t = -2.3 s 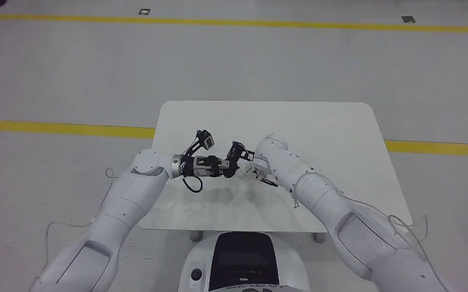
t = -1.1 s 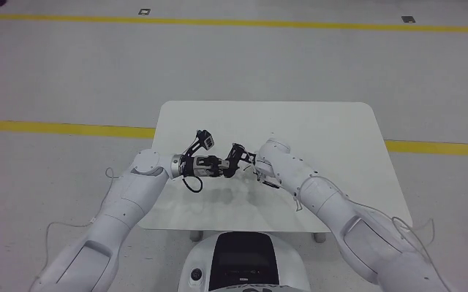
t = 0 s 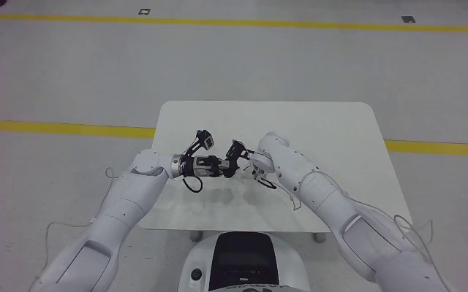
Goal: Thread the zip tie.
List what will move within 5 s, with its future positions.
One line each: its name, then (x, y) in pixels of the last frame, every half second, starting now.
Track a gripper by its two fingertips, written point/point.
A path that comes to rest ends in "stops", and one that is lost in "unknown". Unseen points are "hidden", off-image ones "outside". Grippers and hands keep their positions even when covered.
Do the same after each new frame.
robot's left gripper: (237, 166)/(237, 166) (237, 166)/(237, 166) (234, 167)/(234, 167) (217, 166)/(216, 166) (207, 163)/(207, 162) (207, 163)/(207, 162) (207, 163)/(207, 162) (207, 163)/(207, 162) (207, 163)/(207, 162) (201, 162)/(201, 162) (186, 165)/(185, 165)
robot's right gripper: (255, 171)/(259, 165) (254, 170)/(260, 161) (254, 171)/(262, 159) (254, 171)/(262, 159) (252, 172)/(263, 158) (250, 171)/(263, 153) (248, 176)/(269, 148) (240, 173)/(265, 148) (242, 170)/(269, 146) stops

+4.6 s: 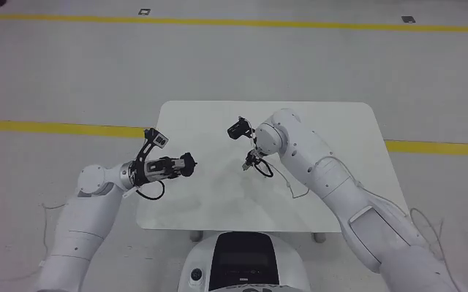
robot's left gripper: (195, 162)/(194, 162) (186, 165)/(185, 165) stops
robot's right gripper: (242, 170)/(269, 146) (243, 170)/(270, 147) (246, 171)/(269, 150) (252, 167)/(261, 158) (252, 170)/(260, 162) (252, 171)/(259, 165) (254, 169)/(259, 165) (252, 169)/(257, 164) (253, 168)/(258, 163) (254, 171)/(260, 166) (254, 172)/(260, 166)

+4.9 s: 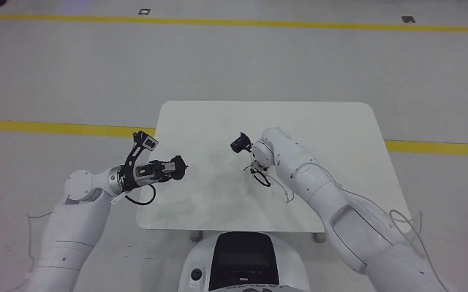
black zip tie: (250, 166) (250, 166) (250, 166) (250, 166) (250, 166) (250, 166) (250, 166) (250, 166) (251, 167) (248, 185) (248, 185)
robot's right gripper: (254, 171)/(259, 167) (254, 171)/(261, 165) (254, 171)/(260, 165) (255, 170)/(260, 165) (254, 170)/(262, 165) (259, 168)/(259, 168) (256, 164)/(256, 163) (259, 163)/(259, 163) (264, 163)/(264, 162) (265, 158)/(265, 158) (257, 153)/(258, 152)

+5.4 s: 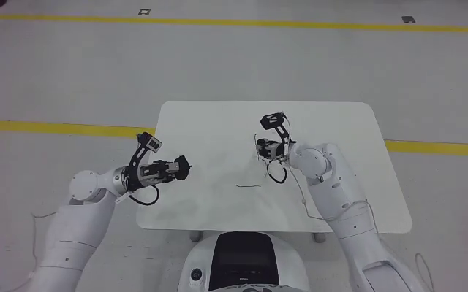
black zip tie: (257, 147) (264, 140) (266, 136) (271, 127) (270, 128) (265, 139) (263, 141) (256, 147) (251, 148) (246, 150) (245, 150)
robot's left gripper: (189, 165)/(189, 165) (214, 176)/(214, 176) (219, 176)/(219, 176) (225, 155)/(225, 155) (228, 154)/(227, 153) (237, 155)/(237, 154) (239, 161)/(239, 161) stops
robot's right gripper: (255, 147)/(255, 146) (263, 140)/(263, 140) (266, 133)/(266, 133) (269, 126)/(269, 126) (269, 126)/(269, 126) (262, 140)/(262, 140) (261, 140)/(261, 140) (255, 146)/(255, 146) (248, 150)/(248, 150) (245, 150)/(245, 150) (243, 149)/(244, 149)

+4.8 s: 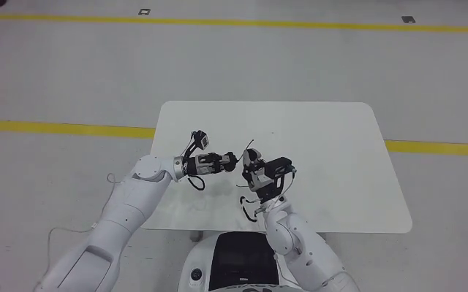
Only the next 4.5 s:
black zip tie: (246, 150) (244, 150) (241, 152) (242, 152) (242, 152) (242, 153) (241, 154) (241, 156) (240, 158) (229, 147)
robot's left gripper: (236, 160)/(236, 160) (236, 160)/(236, 160) (236, 160)/(236, 160) (236, 160)/(236, 160) (236, 160)/(236, 160) (236, 160)/(236, 160) (236, 160)/(236, 160) (236, 160)/(236, 160) (236, 160)/(236, 160) (225, 153)/(225, 153)
robot's right gripper: (244, 150)/(244, 149) (243, 150)/(243, 150) (239, 153)/(240, 152) (238, 153)/(238, 153) (244, 151)/(244, 151) (239, 154)/(239, 154) (240, 155)/(240, 155) (239, 157)/(239, 157) (226, 171)/(259, 157) (226, 177)/(267, 154)

